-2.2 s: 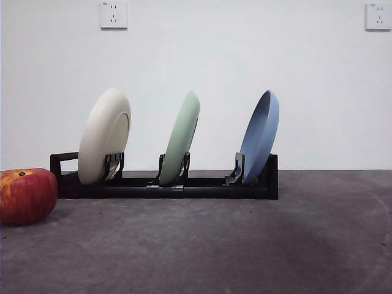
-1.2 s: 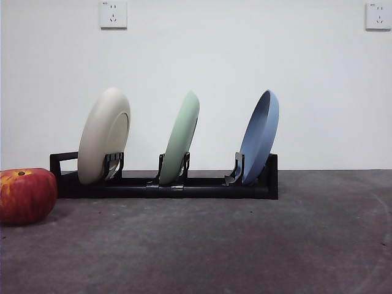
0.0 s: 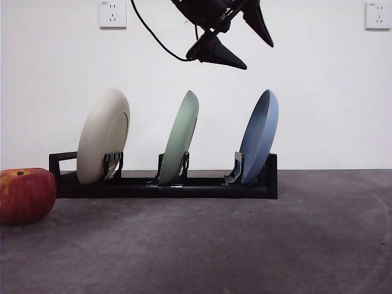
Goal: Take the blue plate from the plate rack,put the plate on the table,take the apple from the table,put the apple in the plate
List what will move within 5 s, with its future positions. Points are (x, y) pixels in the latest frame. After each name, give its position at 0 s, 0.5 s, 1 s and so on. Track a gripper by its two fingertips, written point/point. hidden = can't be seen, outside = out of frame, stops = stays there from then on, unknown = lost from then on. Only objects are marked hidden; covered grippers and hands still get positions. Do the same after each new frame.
blue plate: (259, 137) (259, 137) (259, 137) (260, 138) (260, 138) (256, 92) (254, 28) (210, 27) (183, 89) (167, 202) (159, 225)
left gripper: (247, 68)/(273, 47) (257, 105)/(285, 85) (268, 112)/(284, 104) (271, 109)/(279, 108) (273, 108)/(280, 108) (273, 60)/(280, 60) outside outside (204, 66)/(206, 73) (184, 214)/(183, 224) (176, 253)/(172, 272)

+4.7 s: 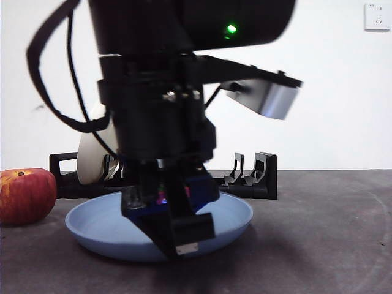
red apple: (25, 196) (25, 196) (25, 196) (25, 196) (25, 196) (25, 196) (25, 196) (25, 196) (29, 192) (51, 122) (122, 79)
left gripper: (175, 248)/(174, 260) (177, 253)/(171, 276) (228, 92)/(211, 94) outside outside outside outside outside outside outside outside
right gripper: outside outside outside (277, 46)/(297, 63) (119, 44)/(179, 77) (16, 70)/(93, 108) (0, 130)/(63, 153) (0, 178)/(57, 187) (0, 200)/(62, 200) (21, 132)/(85, 136) (93, 88)/(156, 96)

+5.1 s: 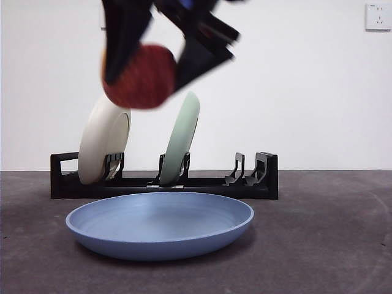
red apple: (139, 76) (177, 150) (172, 191) (172, 204) stops
right gripper: (109, 85)/(172, 93) (146, 164)/(206, 165) (137, 208)/(204, 205) (129, 216)/(209, 215) (148, 66)/(225, 84) outside outside outside outside outside outside

